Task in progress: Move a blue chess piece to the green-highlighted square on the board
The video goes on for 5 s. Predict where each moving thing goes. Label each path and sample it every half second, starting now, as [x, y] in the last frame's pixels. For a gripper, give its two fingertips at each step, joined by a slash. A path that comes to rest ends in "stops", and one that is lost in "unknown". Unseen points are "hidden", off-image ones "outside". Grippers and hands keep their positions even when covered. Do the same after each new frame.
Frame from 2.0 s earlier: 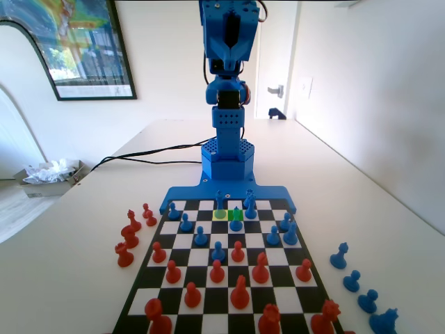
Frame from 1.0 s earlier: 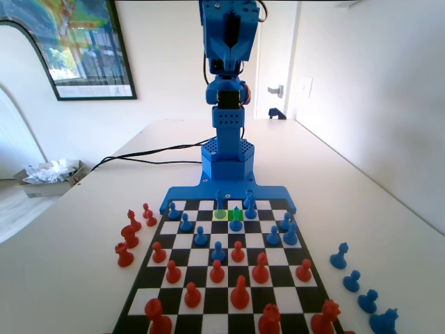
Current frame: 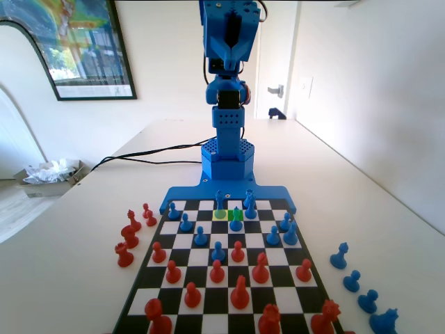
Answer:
gripper: [239, 88]/[239, 88] [248, 81]/[248, 81] [241, 105]/[241, 105] [233, 143]/[233, 143] [235, 182]/[233, 184] [228, 196]/[223, 200] [224, 196]/[218, 201] [226, 203]/[220, 207] [227, 208]/[222, 212] [224, 210]/[219, 214] [226, 210]/[224, 211]

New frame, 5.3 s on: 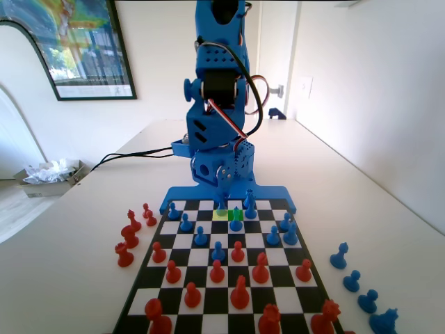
blue chess queen: [221, 203] [230, 194] [232, 198] [234, 202] [236, 206] stops
gripper: [226, 207]/[224, 209] [235, 199]/[233, 201] [241, 209]/[239, 210] [241, 210]/[239, 212] [242, 214]/[234, 219] [241, 201]/[234, 206] [249, 172]/[249, 172] [259, 102]/[259, 102] [250, 70]/[250, 70] [241, 91]/[241, 91] [237, 87]/[237, 87]

